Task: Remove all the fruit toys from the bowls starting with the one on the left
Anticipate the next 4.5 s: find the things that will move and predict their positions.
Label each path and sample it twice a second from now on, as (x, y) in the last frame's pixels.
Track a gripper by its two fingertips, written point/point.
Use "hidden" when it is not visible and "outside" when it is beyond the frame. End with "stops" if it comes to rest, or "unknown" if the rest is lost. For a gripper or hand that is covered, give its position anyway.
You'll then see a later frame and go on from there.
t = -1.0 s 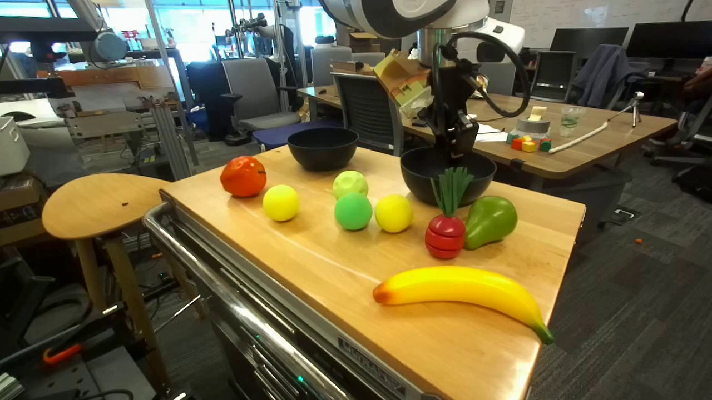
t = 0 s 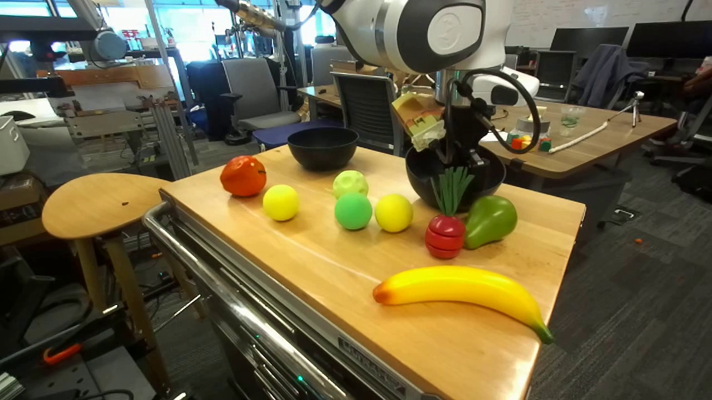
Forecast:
red strawberry toy: hidden (441, 172) (410, 145) (379, 140) (358, 159) (365, 166) (371, 173) (377, 179) stops
black bowl: (455, 177) (458, 180) (458, 181) (458, 181) (458, 181) (460, 181) (462, 182) (464, 182) stops
gripper: (463, 207)/(450, 190) (458, 200)/(448, 188) (432, 152)/(421, 142) (370, 151)/(357, 142) (372, 168)/(357, 159) (385, 167)/(369, 159) (393, 168)/(377, 159) (390, 183)/(374, 173) (395, 189)/(367, 173) (379, 148)/(343, 136)

